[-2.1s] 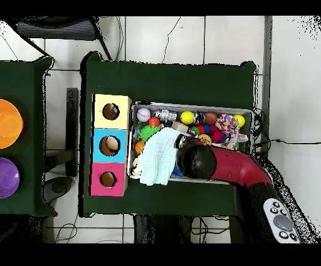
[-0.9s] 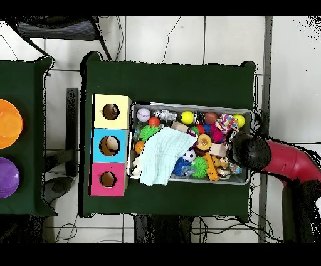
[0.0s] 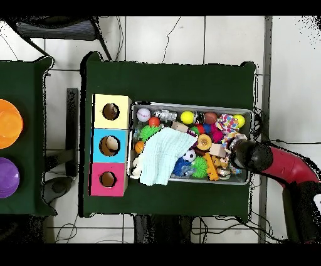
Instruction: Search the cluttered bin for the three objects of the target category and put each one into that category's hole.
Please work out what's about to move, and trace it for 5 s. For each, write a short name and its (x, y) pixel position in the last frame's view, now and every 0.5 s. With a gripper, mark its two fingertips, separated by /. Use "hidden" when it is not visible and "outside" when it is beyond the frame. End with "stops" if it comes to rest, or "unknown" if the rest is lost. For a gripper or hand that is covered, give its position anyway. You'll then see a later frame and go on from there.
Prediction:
polka-dot cloth: (233, 147) (233, 147) (233, 147) (233, 146) (229, 142) (215, 136) (196, 131) (175, 127) (151, 129) (122, 135) (104, 136)
gripper: (231, 142)/(239, 147) (229, 140)/(235, 144) (230, 141)/(230, 141) (228, 138)/(228, 138) (225, 137)/(225, 137) (213, 133)/(213, 133) (189, 129)/(189, 129) (165, 125)/(165, 125) (137, 126)/(137, 126) (101, 134)/(101, 134) (81, 134)/(81, 134)

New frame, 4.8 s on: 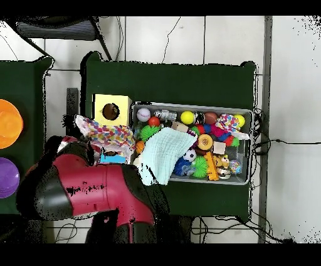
polka-dot cloth: (107, 137) (102, 135) (110, 123) (118, 110) (118, 110) (112, 109) (106, 108) (104, 108) stops
gripper: (88, 136)/(88, 136) (81, 131)/(81, 131) (97, 107)/(97, 107) (121, 97)/(121, 97) (121, 100)/(121, 100) (115, 97)/(115, 97) (111, 96)/(112, 97) (108, 97)/(119, 103) (107, 96)/(118, 101) (105, 95)/(116, 101) (112, 95)/(118, 98)

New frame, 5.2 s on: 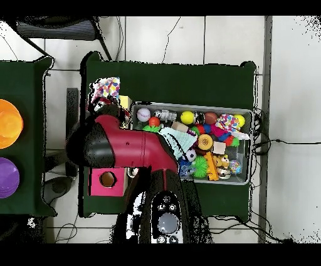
gripper: (116, 98)/(116, 98) (116, 106)/(116, 106) (114, 111)/(114, 111) (110, 112)/(110, 112) (113, 115)/(113, 115) (118, 116)/(118, 116) (113, 116)/(113, 116) (111, 116)/(111, 116) (111, 117)/(111, 117) (112, 113)/(112, 113) (112, 113)/(112, 113)

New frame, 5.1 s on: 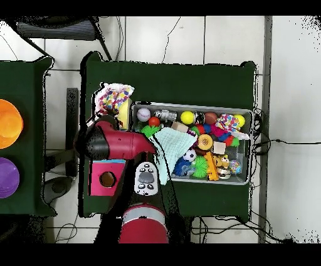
polka-dot cloth: (109, 107) (111, 107) (113, 107) (115, 106) stops
gripper: (112, 113)/(112, 113) (114, 112)/(114, 112) (116, 113)/(116, 113) (115, 116)/(115, 116) (112, 133)/(112, 133) (121, 120)/(121, 120) (123, 87)/(123, 87) (115, 88)/(115, 88) (119, 94)/(119, 94) stops

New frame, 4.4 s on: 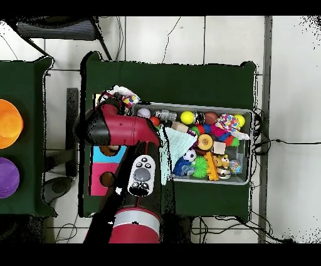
polka-dot cloth: (116, 106) (116, 106) (115, 108) (111, 113) (105, 118) (102, 121) stops
orange bowl: (5, 124) (5, 124) (5, 124) (5, 124) (5, 124) (5, 124) (5, 124) (5, 124) (6, 123) (6, 117) (3, 106)
gripper: (120, 95)/(120, 95) (120, 94)/(120, 94) (122, 101)/(122, 101) (120, 110)/(120, 110) (113, 112)/(113, 112) (109, 114)/(109, 114) (110, 114)/(110, 114) (114, 116)/(114, 116) (117, 116)/(117, 116) (118, 120)/(118, 120) (106, 141)/(106, 141)

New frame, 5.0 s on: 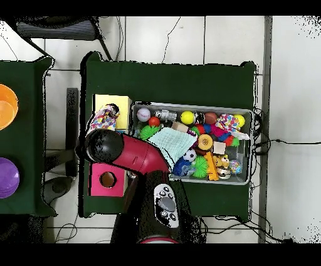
polka-dot cloth: (102, 122) (102, 122) (102, 122) (103, 122) (103, 121) (104, 120) (106, 117) (109, 113) (110, 110) (110, 108) hidden
orange bowl: (3, 106) (2, 102) (2, 97) (1, 95) (3, 98) (5, 102) (3, 105) (2, 108) (3, 112) (2, 113) (1, 114)
gripper: (102, 146)/(102, 146) (90, 156)/(90, 156) (92, 150)/(92, 150) (97, 140)/(97, 140) (98, 134)/(98, 134) (98, 133)/(98, 133) (103, 131)/(103, 131) (111, 123)/(111, 123) (118, 113)/(118, 113) (112, 110)/(112, 110) (110, 117)/(110, 117)

